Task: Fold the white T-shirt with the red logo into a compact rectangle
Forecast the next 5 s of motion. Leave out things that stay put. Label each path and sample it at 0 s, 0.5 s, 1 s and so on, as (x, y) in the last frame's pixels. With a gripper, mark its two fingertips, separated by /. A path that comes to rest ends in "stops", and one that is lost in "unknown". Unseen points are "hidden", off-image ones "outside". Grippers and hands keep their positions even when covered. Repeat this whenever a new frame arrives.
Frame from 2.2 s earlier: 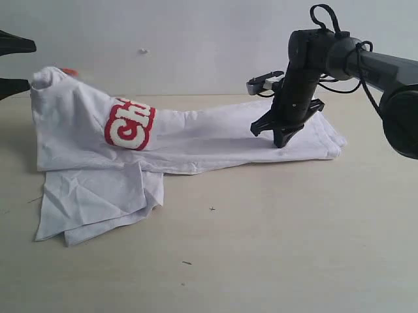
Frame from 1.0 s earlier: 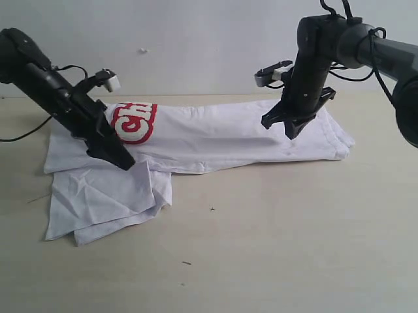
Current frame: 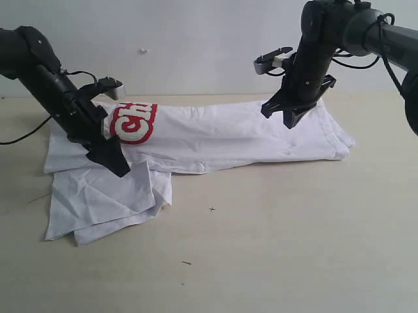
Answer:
white T-shirt with red logo: (170, 155) (170, 155) (170, 158) (171, 164) (161, 192) (157, 208) (161, 206) (164, 204) (184, 200) stops
robot's left gripper: (110, 157)/(126, 176) (106, 157)/(106, 157) (118, 173)/(118, 174) (101, 196)/(101, 196) (81, 236)/(81, 237) (65, 246)/(65, 246) (84, 217)/(84, 217) (103, 194)/(103, 194) (120, 174)/(122, 178) (117, 233)/(118, 255) (115, 250)/(116, 282)
robot's right gripper: (288, 125)/(289, 125) (286, 128)/(286, 128) (294, 144)/(294, 144) (303, 163)/(303, 163) (309, 184)/(310, 184) (321, 187)/(322, 187) (316, 166)/(317, 166) (329, 185)/(329, 185) (351, 181)/(351, 181) (347, 182)/(347, 182) (344, 182)/(344, 182)

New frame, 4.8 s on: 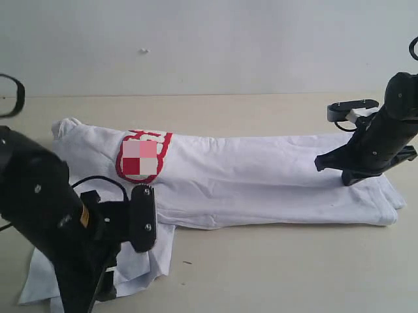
white T-shirt with red logo: (184, 200) (184, 200) (184, 200) (184, 200) (200, 190) (220, 176) (224, 177) stops
robot's left gripper: (114, 267)/(113, 301) (124, 255)/(124, 289) (128, 273)/(131, 307) (124, 289)/(124, 294) (124, 225)/(124, 228) (149, 130)/(149, 133) (156, 112)/(155, 155) (156, 88)/(161, 129) (160, 88)/(170, 126) (157, 44)/(179, 79) (119, 102)/(119, 102)

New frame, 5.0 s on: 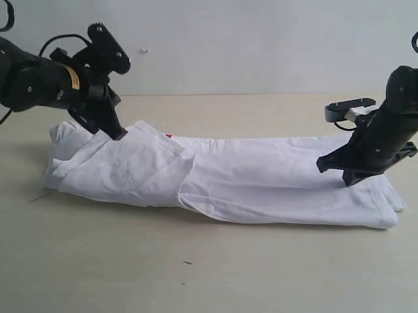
white T-shirt with red logo: (224, 176) (224, 176) (224, 176) (224, 176) (224, 176) (215, 177) (215, 177) (215, 177) (211, 177) (202, 175) (202, 175)
robot's left gripper: (119, 102)/(119, 102) (121, 132)/(121, 132) (123, 183)/(124, 183) (119, 133)/(119, 133) (108, 171)/(109, 171) (90, 127)/(91, 127) (86, 155)/(86, 155) (68, 143)/(68, 144) (99, 126)/(99, 126) (98, 152)/(98, 152) (26, 103)/(49, 98)
robot's right gripper: (346, 183)/(346, 183) (339, 145)/(339, 145) (327, 145)/(327, 145) (327, 145)/(327, 145) (326, 147)/(327, 147) (327, 144)/(327, 144) stops

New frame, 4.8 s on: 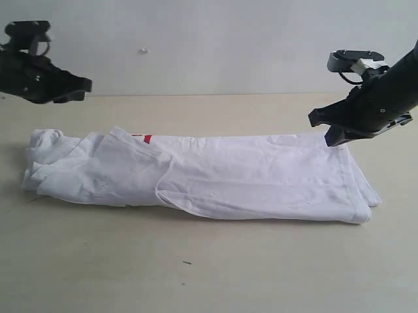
white T-shirt with red logo: (202, 175) (202, 175) (202, 175) (202, 175) (210, 172) (227, 167) (245, 161) (260, 167) (275, 176) (287, 183) (287, 183)
robot's left gripper: (79, 97)/(88, 97) outside/(20, 126) (29, 143)/(47, 133) (49, 152)/(65, 143) (55, 151)/(57, 149) (83, 94)/(86, 93) (212, 56)/(215, 55) (318, 142)/(321, 142) (343, 145)/(377, 151) (303, 81)/(317, 86) (207, 106)/(207, 106)
robot's right gripper: (327, 143)/(327, 143) (324, 142)/(324, 142) (324, 141)/(324, 141) (324, 141)/(324, 141) (324, 141)/(324, 141) (322, 141)/(323, 141) (333, 83)/(333, 84) outside outside outside (291, 140)/(317, 146)

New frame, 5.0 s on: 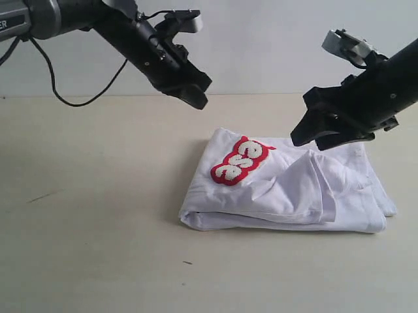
white T-shirt with red logo: (287, 183) (287, 183) (287, 183) (287, 182) (288, 186) (288, 188) (288, 189) (289, 192) (289, 192) (287, 188) (292, 187)
robot's left gripper: (207, 106)/(207, 106) (203, 122)/(203, 122) (219, 180)/(219, 181) (220, 160)/(220, 160) (219, 147)/(219, 147) (219, 147)/(219, 147) (219, 145)/(219, 146) stops
robot's right gripper: (291, 140)/(317, 146) (306, 167)/(335, 171) (295, 163)/(322, 169) (307, 171)/(309, 171) (311, 233)/(336, 238) (364, 187)/(396, 188) (318, 190)/(326, 191) (360, 226)/(365, 225) (343, 209)/(376, 210) (343, 172)/(345, 172) (350, 136)/(351, 136)

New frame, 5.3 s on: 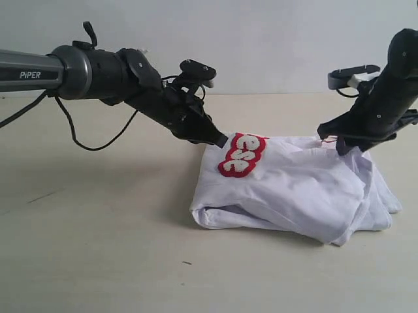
white T-shirt with red logo: (295, 186) (296, 186) (298, 184) (298, 183) (288, 185) (257, 185) (216, 182) (200, 180) (193, 179) (183, 183) (170, 192)
robot's left gripper: (219, 141)/(219, 141) (234, 152)/(234, 153) (217, 184)/(217, 184) (226, 149)/(226, 149) (246, 198)/(246, 198) (200, 190)/(201, 190) (160, 182)/(160, 182) (142, 161)/(142, 162) (140, 130)/(140, 130) (125, 200)/(126, 200) (105, 187)/(106, 187)
robot's right gripper: (339, 154)/(359, 151) (315, 166)/(316, 166) (333, 188)/(333, 188) (318, 113)/(326, 112) (322, 99)/(331, 97) (322, 100)/(332, 99) (322, 101)/(332, 100) (320, 103)/(329, 102) (274, 199)/(275, 199) (264, 170)/(264, 170) (262, 163)/(262, 163)

